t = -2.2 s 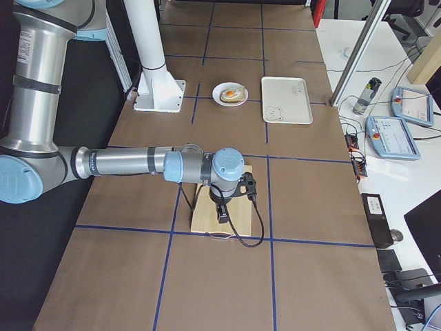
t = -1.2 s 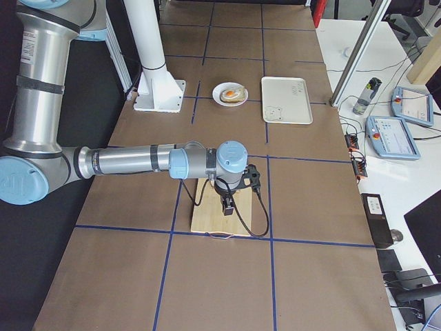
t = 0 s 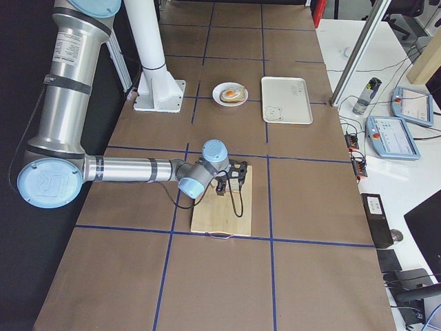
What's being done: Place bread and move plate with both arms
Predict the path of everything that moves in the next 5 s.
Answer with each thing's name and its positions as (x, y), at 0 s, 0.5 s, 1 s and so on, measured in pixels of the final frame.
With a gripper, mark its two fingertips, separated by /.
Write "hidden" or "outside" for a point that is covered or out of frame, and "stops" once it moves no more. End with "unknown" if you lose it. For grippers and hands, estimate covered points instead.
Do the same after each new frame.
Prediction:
plain bread slice: (230, 184) (230, 184) (230, 184) (230, 184) (230, 183) (231, 173) (236, 145) (238, 121) (237, 104) (236, 88) (235, 88)
robot's right gripper: (228, 175)/(224, 192) (222, 179)/(219, 194) (220, 180)/(218, 192) (220, 185)/(219, 188) (220, 186)/(219, 186) (219, 173)/(219, 174) (223, 150)/(223, 150) (236, 115)/(236, 116) (236, 88)/(236, 88) (229, 86)/(229, 86) (229, 89)/(229, 89)

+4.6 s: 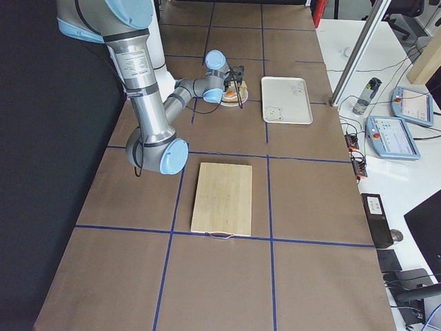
robot's left gripper: outside outside outside outside outside outside outside outside (250, 5)/(246, 9) (242, 25)/(240, 26) (233, 49)/(233, 49)
robot's right gripper: (228, 87)/(228, 87) (229, 89)/(229, 89) (227, 94)/(227, 94) (227, 96)/(227, 97) (229, 95)/(228, 99) (236, 94)/(233, 108) (251, 110)/(251, 125) (255, 151)/(260, 169) (245, 190)/(254, 211) (221, 216)/(228, 239) (217, 221)/(223, 245)

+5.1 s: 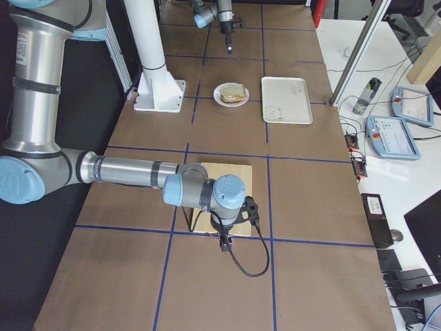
plain bread slice: (233, 90) (233, 90) (233, 90) (233, 90) (233, 90) (233, 91) (234, 91) (235, 91) (252, 91) (274, 91) (290, 91)
white round plate: (231, 94) (231, 94) (231, 94) (231, 94) (231, 95) (231, 95) (232, 95) (235, 94) (251, 94) (273, 93) (288, 93)
bread slice with fried egg: (234, 95) (234, 95) (234, 95) (234, 95) (234, 95) (234, 96) (235, 96) (237, 95) (254, 95) (275, 94) (290, 94)
robot's left gripper: (230, 56)/(231, 56) (228, 73)/(228, 71) (228, 82)/(229, 80) (228, 86)/(229, 85) (229, 88)/(229, 87) (229, 88)/(229, 88) (229, 87)/(229, 87) (232, 84)/(232, 83) (245, 79)/(245, 78) (271, 82)/(271, 82) (280, 87)/(280, 87)

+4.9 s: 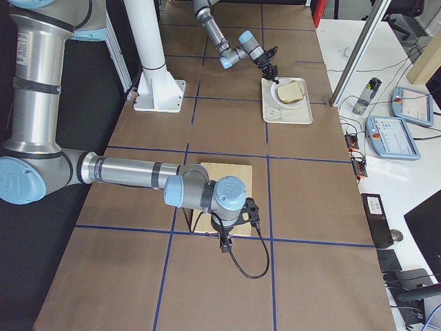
robot's left gripper: (279, 86)/(280, 86) (279, 88)/(281, 87) (271, 85)/(278, 82) (259, 70)/(264, 72) (250, 45)/(249, 52) (248, 20)/(243, 28) outside/(242, 5) outside outside stops

